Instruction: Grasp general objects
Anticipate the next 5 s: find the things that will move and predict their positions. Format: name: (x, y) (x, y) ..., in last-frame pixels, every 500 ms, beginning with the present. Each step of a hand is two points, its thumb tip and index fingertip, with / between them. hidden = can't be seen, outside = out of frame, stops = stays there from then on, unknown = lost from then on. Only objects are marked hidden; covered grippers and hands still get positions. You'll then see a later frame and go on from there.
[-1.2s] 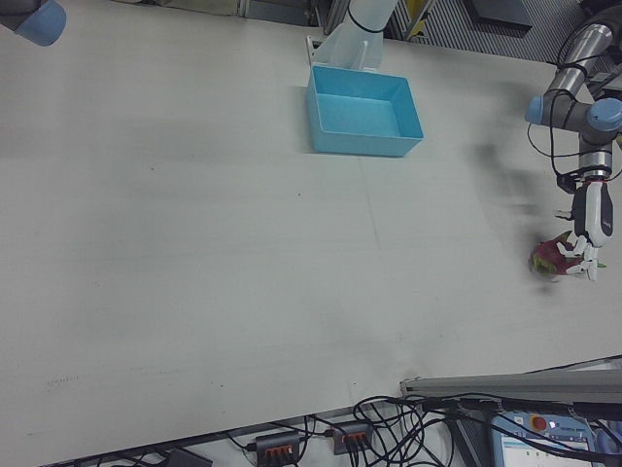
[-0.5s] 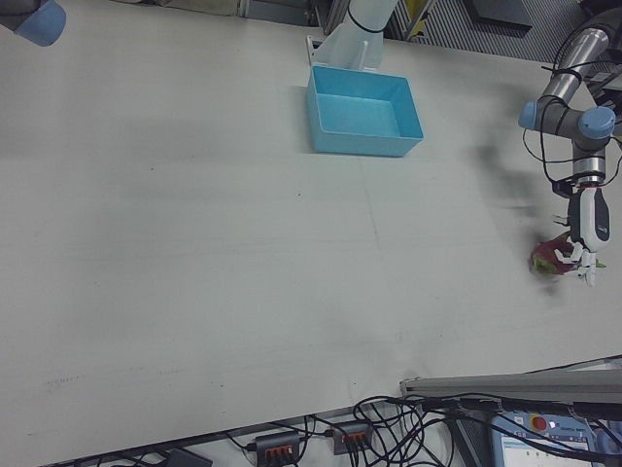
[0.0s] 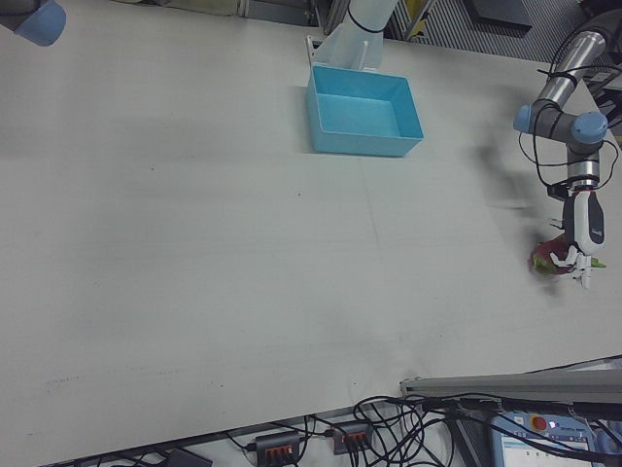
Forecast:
dragon fruit: (558, 257) (560, 257) (562, 255) (567, 251) (573, 248) (577, 239) (570, 219) (562, 200) (518, 175) (448, 134) (399, 104)
robot hand: (549, 222)/(551, 253) (549, 223)/(552, 254) (550, 225)/(553, 254) (552, 226)/(555, 251) (552, 224)/(560, 243) (556, 215)/(563, 232) (557, 197)/(556, 205) (559, 178)/(548, 178) (515, 150)/(507, 147) (450, 107)/(441, 103) (405, 73)/(393, 70)

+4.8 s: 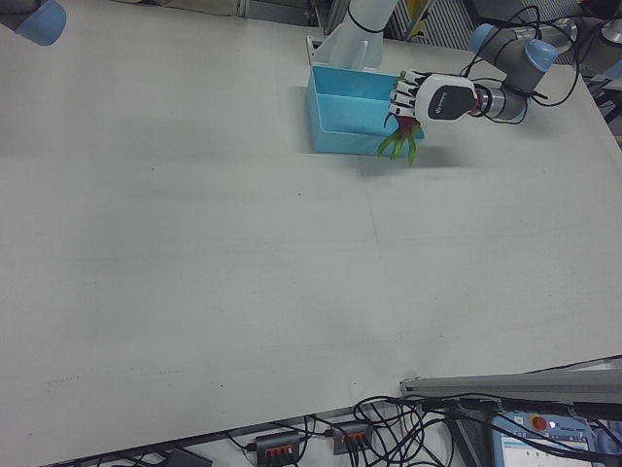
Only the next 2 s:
dragon fruit: (407, 110) (389, 98) (385, 101) (382, 104) (380, 107)
robot hand: (412, 81)/(401, 77) (397, 64)/(383, 61) (402, 55)/(392, 47) (408, 47)/(400, 33) (412, 41)/(406, 22)

